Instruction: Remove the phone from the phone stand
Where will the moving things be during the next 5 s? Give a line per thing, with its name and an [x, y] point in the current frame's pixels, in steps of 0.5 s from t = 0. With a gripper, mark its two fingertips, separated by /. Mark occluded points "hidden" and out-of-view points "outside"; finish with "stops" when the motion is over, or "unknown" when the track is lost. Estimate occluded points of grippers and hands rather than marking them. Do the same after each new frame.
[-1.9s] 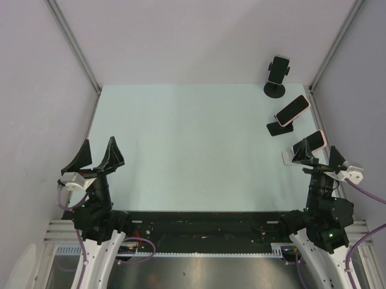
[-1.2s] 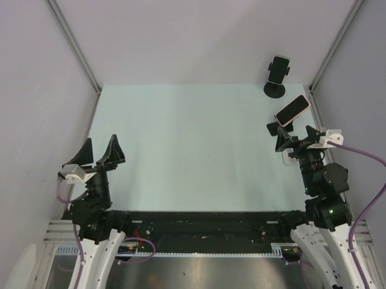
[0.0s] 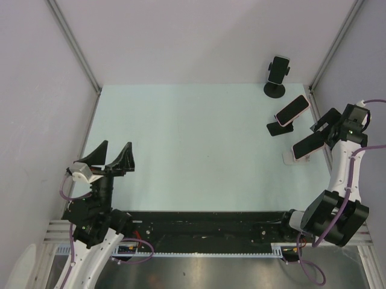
phone in pink case: [309, 144] [309, 144] [308, 143] [304, 133] [261, 129] [220, 143] [206, 154] [202, 157] [200, 158] [199, 158] [182, 151]
robot's left gripper: [107, 140]/[130, 141] [107, 140]/[130, 141] [108, 140]/[130, 141] [116, 137]/[139, 140] [145, 129]/[165, 136] [186, 140]/[202, 153] [192, 145]/[210, 157] [193, 148]/[210, 160] [193, 150]/[210, 162] [194, 151]/[208, 161] [180, 147]/[195, 155]
robot's right gripper: [315, 129]/[332, 144] [311, 135]/[324, 145] [315, 137]/[317, 139] [311, 130]/[313, 131] [271, 122]/[273, 123] [226, 135]/[227, 134] [210, 145]/[212, 145] [207, 147]/[208, 147] [205, 148]/[207, 148] [205, 148]/[206, 148] [212, 136]/[226, 135]

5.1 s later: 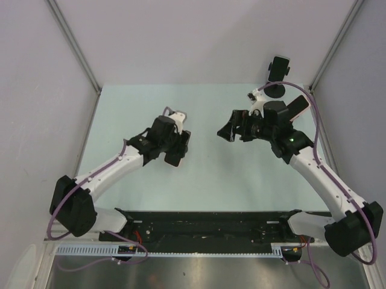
phone in pink case: [178, 149] [136, 125] [124, 125] [117, 124] [117, 124] [117, 124] [117, 124] hidden [117, 124] stops
robot's left gripper: [171, 143]/[186, 149] [125, 120]/[140, 120] [112, 122]/[126, 122] [110, 123]/[125, 124] [108, 122]/[126, 123] [107, 113]/[125, 112] [129, 94]/[151, 97] [143, 136]/[164, 143] stops
robot's right gripper: [218, 133]/[234, 131] [239, 133]/[258, 131] [239, 136]/[259, 132] [237, 137]/[256, 133] [239, 136]/[258, 133] [255, 130]/[277, 129] [284, 132]/[308, 137] [298, 137]/[320, 148] [304, 148]/[317, 164] [305, 147]/[312, 156] [307, 151]/[307, 151]

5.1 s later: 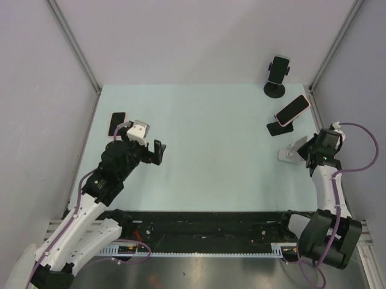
phone in pink case: [293, 111] [293, 111] [293, 111] [293, 111] [293, 111] [293, 111] [293, 111] [293, 111] [292, 110] [289, 107] [287, 105]
white folding phone stand: [293, 151] [237, 143] [205, 120] [204, 119] [204, 120] stops
robot's right gripper: [301, 149]/[301, 149] [245, 140]/[245, 140] [212, 114]/[212, 114] [211, 112]/[211, 112] [210, 115]/[210, 115] [211, 119]/[216, 111] [246, 80]/[265, 78] [305, 94]/[324, 105] [308, 99]/[320, 110] [300, 104]/[307, 110] [298, 104]/[299, 105]

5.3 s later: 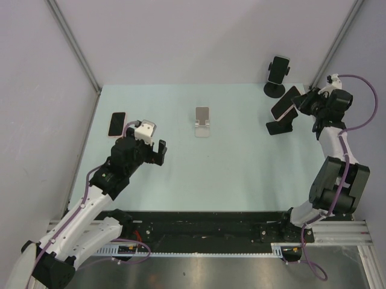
phone in pink case: [286, 104] [237, 119] [208, 150] [202, 156] [200, 157] [199, 158] [191, 155] [163, 141] [139, 127] [135, 124] [134, 127]
robot's left gripper: [145, 139]/[166, 148] [149, 141]/[169, 149] [174, 147]/[193, 156] [190, 152]/[208, 161] [191, 153]/[210, 162] [191, 154]/[207, 161] [186, 153]/[202, 161] [151, 141]/[168, 143] [131, 126]/[148, 126] [127, 123]/[143, 124] [128, 127]/[143, 128]
robot's right gripper: [293, 98]/[294, 99] [243, 109]/[244, 109] [211, 145]/[212, 145] [207, 148]/[208, 148] [204, 148]/[205, 148] [203, 148]/[204, 148] [203, 143]/[211, 143] [244, 130]/[259, 131] [263, 138]/[285, 137] [273, 144]/[297, 143] [280, 143]/[306, 145]

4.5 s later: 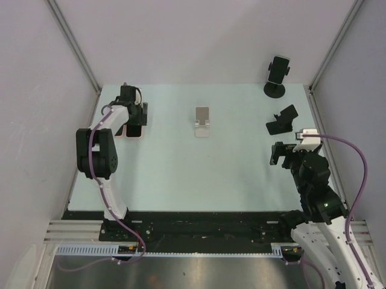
robot's left gripper: [128, 123]/[143, 124] [128, 127]/[143, 128] [128, 126]/[143, 127] [126, 124]/[141, 125] [126, 124]/[141, 125] [125, 124]/[141, 124] [125, 124]/[141, 124] [124, 124]/[140, 124] [122, 125]/[140, 124] [123, 121]/[142, 118] [128, 115]/[149, 114]
robot's right gripper: [274, 145]/[298, 144] [280, 143]/[306, 145] [279, 143]/[304, 144] [279, 143]/[304, 144] [278, 143]/[303, 144] [278, 143]/[303, 144] [278, 143]/[303, 144] [278, 143]/[302, 144] [278, 143]/[302, 144] [276, 143]/[300, 144] [273, 132]/[293, 140]

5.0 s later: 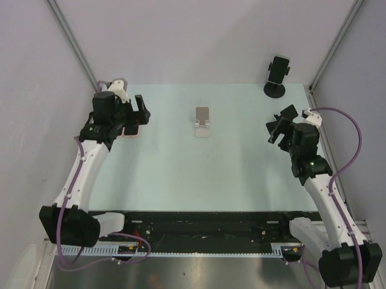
black folding phone stand: [282, 121] [281, 120] [281, 120] [278, 119] [243, 113] [223, 119] [217, 124] [222, 125] stops
robot's left gripper: [128, 115]/[149, 113] [137, 141]/[158, 144] [137, 142]/[158, 145] [138, 143]/[159, 147] stops
robot's right gripper: [273, 132]/[293, 140] [281, 122]/[292, 130] [288, 119]/[293, 123] [285, 115]/[285, 115] [250, 108]/[250, 108] [229, 112]/[229, 112] [224, 116]/[224, 116] [226, 114]/[225, 115] [239, 107]/[237, 108] [253, 87]/[260, 82] [231, 120]/[248, 119]

